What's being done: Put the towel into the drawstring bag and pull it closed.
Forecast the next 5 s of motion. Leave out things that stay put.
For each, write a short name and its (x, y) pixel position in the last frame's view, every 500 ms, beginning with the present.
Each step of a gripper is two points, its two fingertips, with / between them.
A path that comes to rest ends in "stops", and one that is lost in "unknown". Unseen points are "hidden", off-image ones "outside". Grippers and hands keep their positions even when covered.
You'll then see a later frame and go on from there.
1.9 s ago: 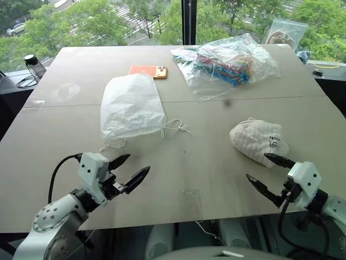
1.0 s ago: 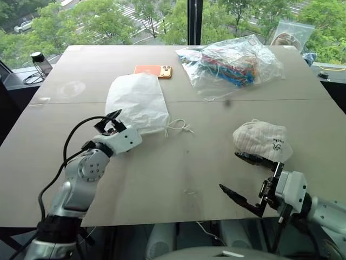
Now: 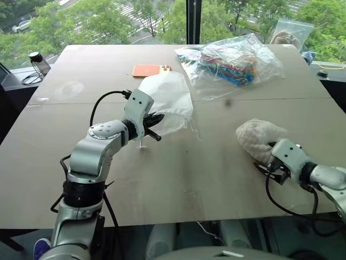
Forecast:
white drawstring bag: (165, 103) (172, 105) (174, 104) (176, 105) (179, 102) (190, 97) (188, 81) (182, 82) (178, 76) (176, 67) (170, 61)
cream ribbed towel: (261, 141) (254, 139) (258, 141) (255, 142) (239, 149) (199, 142) (196, 128) (207, 117) (202, 113) (199, 106) (195, 101)
left gripper: (164, 114)/(164, 116) (172, 114)/(172, 116) (173, 115)/(173, 117) (174, 115)/(175, 116) (179, 111)/(179, 112) (193, 108)/(193, 109) (191, 113)/(191, 114) (197, 113)/(197, 115) (199, 118)/(199, 119) (208, 113)/(208, 114) (205, 113)/(205, 114)
right gripper: (269, 144)/(254, 162) (261, 139)/(246, 157) (267, 139)/(251, 150) (259, 143)/(249, 149) (242, 150)/(235, 155) (203, 143)/(198, 146) (198, 128)/(196, 133) (209, 117)/(207, 121) (203, 114)/(202, 118) (199, 105)/(198, 108) (197, 103)/(196, 107)

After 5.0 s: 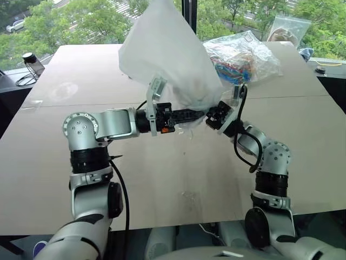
white drawstring bag: (170, 61) (175, 63) (172, 74) (177, 108) (180, 116) (180, 115) (179, 115) (177, 115) (175, 114) (177, 109) (177, 113)
cream ribbed towel: (195, 101) (197, 106) (199, 106) (195, 130) (190, 133) (189, 132) (188, 132) (187, 132) (187, 132) (191, 122) (193, 129)
left gripper: (205, 113)/(205, 114) (195, 113)/(195, 115) (211, 122)/(211, 124) (202, 123)/(202, 125) (186, 121)/(186, 122) (184, 118)/(184, 120) (183, 118)/(183, 119) (182, 118)/(182, 119) (184, 121)/(184, 122) (188, 110)/(188, 112) (174, 140)/(180, 148)
right gripper: (197, 103)/(196, 107) (204, 110)/(201, 113) (203, 101)/(202, 105) (201, 118)/(192, 134) (216, 119)/(202, 137) (227, 115)/(208, 127) (230, 113)/(212, 124) (218, 116)/(201, 128) (210, 119)/(207, 122) (230, 105)/(227, 107) (234, 104)/(231, 106)

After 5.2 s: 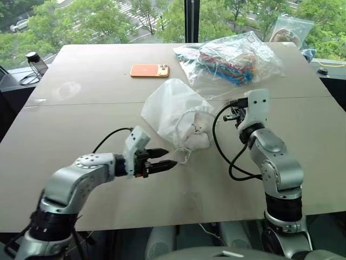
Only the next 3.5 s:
white drawstring bag: (177, 114) (179, 97) (187, 37) (192, 72) (196, 93) (195, 126) stops
cream ribbed towel: (194, 132) (190, 111) (184, 39) (192, 81) (196, 98) (197, 127) stops
left gripper: (169, 152)/(177, 162) (156, 116)/(158, 120) (84, 11)/(86, 11) (90, 53)/(92, 55) (100, 97)/(110, 103) (113, 157)/(133, 170) (110, 159)/(129, 173) (109, 181)/(125, 197)
right gripper: (236, 104)/(233, 106) (255, 82)/(252, 83) (316, 2)/(313, 2) (332, 11)/(330, 13) (318, 73)/(309, 81) (281, 151)/(260, 168) (281, 143)/(260, 160) (276, 145)/(257, 162)

